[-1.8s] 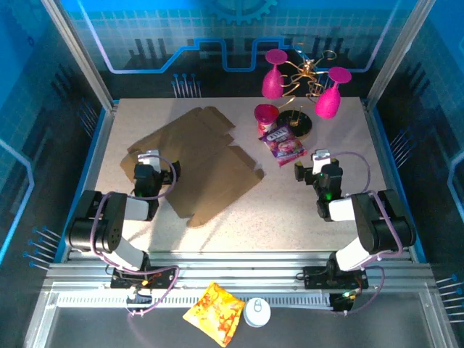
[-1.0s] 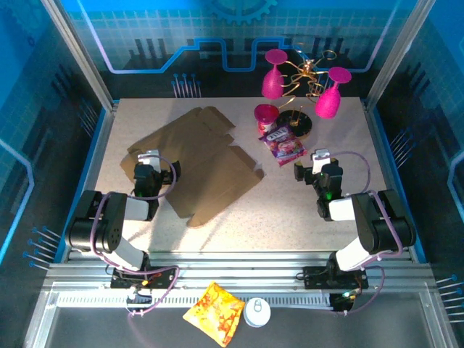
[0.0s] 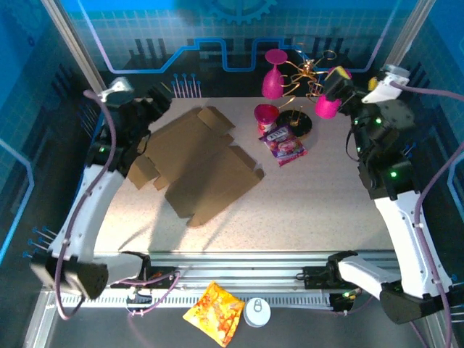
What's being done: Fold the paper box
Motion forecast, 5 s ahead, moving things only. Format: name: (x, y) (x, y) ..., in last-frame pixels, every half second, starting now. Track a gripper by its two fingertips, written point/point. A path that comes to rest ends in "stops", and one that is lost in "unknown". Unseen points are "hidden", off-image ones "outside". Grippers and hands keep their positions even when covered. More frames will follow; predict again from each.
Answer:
brown cardboard box: (194, 164) (194, 164) (194, 164) (194, 164) (194, 164) (196, 165) (196, 160) (193, 151) (190, 142) (190, 133) (190, 128)
robot's left gripper: (142, 107)/(162, 90) (165, 166)/(168, 162) (184, 171)/(187, 168) (190, 181)/(193, 179) (181, 158)/(185, 155) (187, 173)/(191, 170) (188, 173)/(191, 170) (186, 171)/(192, 165) (160, 144)/(168, 129) (140, 168)/(137, 145) (152, 178)/(136, 156)
robot's right gripper: (337, 71)/(369, 81) (247, 177)/(261, 183) (241, 188)/(250, 198) (236, 190)/(244, 200) (237, 190)/(243, 200) (236, 190)/(243, 200) (236, 190)/(240, 197) (235, 185)/(235, 185) (218, 141)/(218, 141) (216, 112)/(216, 112) (214, 110)/(214, 110)

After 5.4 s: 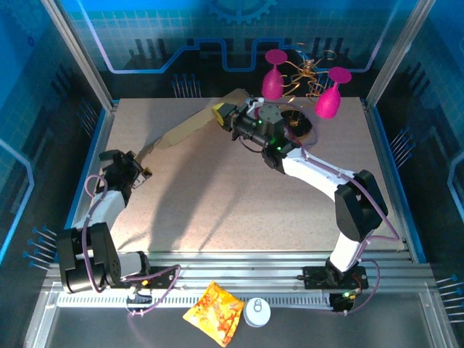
brown cardboard box: (190, 128) (178, 130) (137, 102) (155, 123) (179, 153) (188, 169) (188, 172) (190, 167) (196, 151) stops
robot's left gripper: (146, 168)/(136, 157) (125, 141)/(125, 140) (106, 62)/(106, 61) (179, 70)/(179, 70) (227, 137)/(227, 137) (227, 148)/(228, 148) (227, 151)/(227, 151) (224, 152)/(229, 153) (195, 127)/(205, 117) (181, 109)/(182, 91) (169, 102)/(168, 81)
robot's right gripper: (214, 109)/(214, 110) (221, 110)/(223, 124) (241, 121)/(249, 135) (244, 99)/(255, 111) (249, 111)/(263, 120) (243, 105)/(257, 112) (240, 116)/(250, 122) (244, 119)/(244, 119) (240, 99)/(241, 99) (226, 96)/(226, 96) (217, 104)/(217, 104)

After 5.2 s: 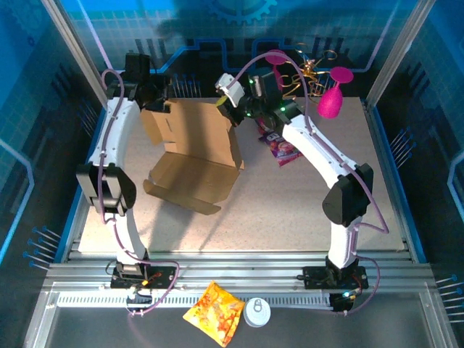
brown cardboard box: (194, 154) (195, 156) (198, 158) (203, 159) (205, 159) (207, 158) stops
robot's left gripper: (169, 105)/(170, 86) (173, 112)/(173, 103) (168, 119)/(168, 119) (168, 124)/(167, 123) (168, 128)/(168, 128) (169, 128)/(169, 127) (165, 131)/(165, 110) (144, 126)/(148, 113) (153, 131)/(158, 119) (158, 141)/(163, 128) (166, 134)/(167, 133)
robot's right gripper: (217, 106)/(217, 106) (216, 106)/(217, 106) (222, 103)/(238, 95) (210, 100)/(220, 113) (201, 112)/(207, 124) (197, 114)/(199, 119) (208, 117)/(208, 117) (213, 120)/(213, 120) stops

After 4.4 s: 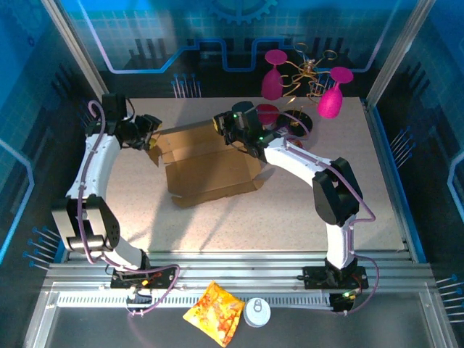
brown cardboard box: (208, 159) (209, 159) (210, 158) (210, 157) (211, 156) (210, 156) (209, 155) (211, 151) (214, 148) (217, 147) (218, 146)
robot's left gripper: (155, 140)/(160, 127) (167, 134)/(167, 134) (140, 137)/(146, 120) (150, 165)/(150, 162) (159, 161)/(158, 156) (168, 161)/(167, 156) (166, 163)/(163, 158) (165, 148)/(162, 142) (171, 148)/(168, 143) (174, 147)/(173, 144) (178, 146)/(175, 141)
robot's right gripper: (215, 120)/(215, 121) (215, 120)/(215, 121) (219, 116)/(219, 116) (224, 112)/(224, 112) (227, 111)/(227, 112) (225, 111)/(225, 112) (225, 111)/(225, 112) (228, 111)/(228, 111) (229, 107)/(229, 107) (230, 104)/(230, 105) (230, 103)/(230, 103)

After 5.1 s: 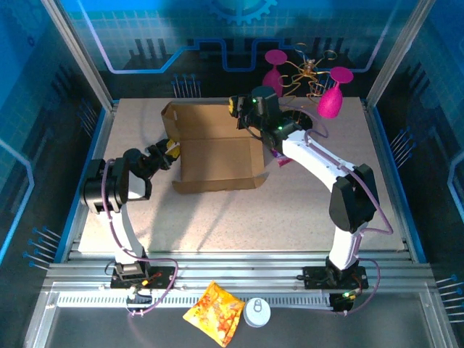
brown cardboard box: (218, 146) (219, 147) (219, 149) (218, 150) (217, 152) (216, 153) (216, 155) (216, 158) (217, 160) (219, 158) (221, 156)
robot's left gripper: (179, 146)/(175, 141) (181, 150)/(178, 143) (182, 153)/(182, 142) (176, 162)/(181, 149) (160, 156)/(166, 142) (149, 150)/(150, 138) (167, 171)/(167, 170) (172, 169)/(172, 169) (165, 173)/(165, 169) (150, 136)/(153, 131) (153, 137)/(166, 133)
robot's right gripper: (230, 103)/(230, 103) (230, 102)/(230, 103) (231, 101)/(231, 102) (230, 102)/(230, 103) (231, 107)/(231, 107) (229, 109)/(229, 110) (229, 110)/(229, 110) (228, 109)/(228, 109) (229, 120)/(229, 120) (230, 112)/(230, 112) (232, 110)/(232, 111)

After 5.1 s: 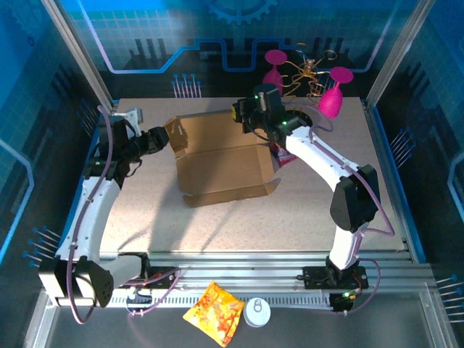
brown cardboard box: (221, 155) (218, 157) (215, 159) (215, 164) (216, 170) (216, 172) (217, 172) (219, 171) stops
robot's left gripper: (152, 137)/(165, 133) (161, 148)/(170, 146) (160, 151)/(160, 151) (161, 162)/(161, 162) (162, 165)/(162, 165) (155, 170)/(164, 163) (145, 164)/(150, 161) (158, 167)/(166, 165) (163, 170)/(172, 168) (168, 165)/(176, 165) (171, 166)/(181, 166)
robot's right gripper: (233, 110)/(233, 110) (232, 110)/(232, 111) (223, 114)/(223, 115) (219, 123)/(219, 123) stops

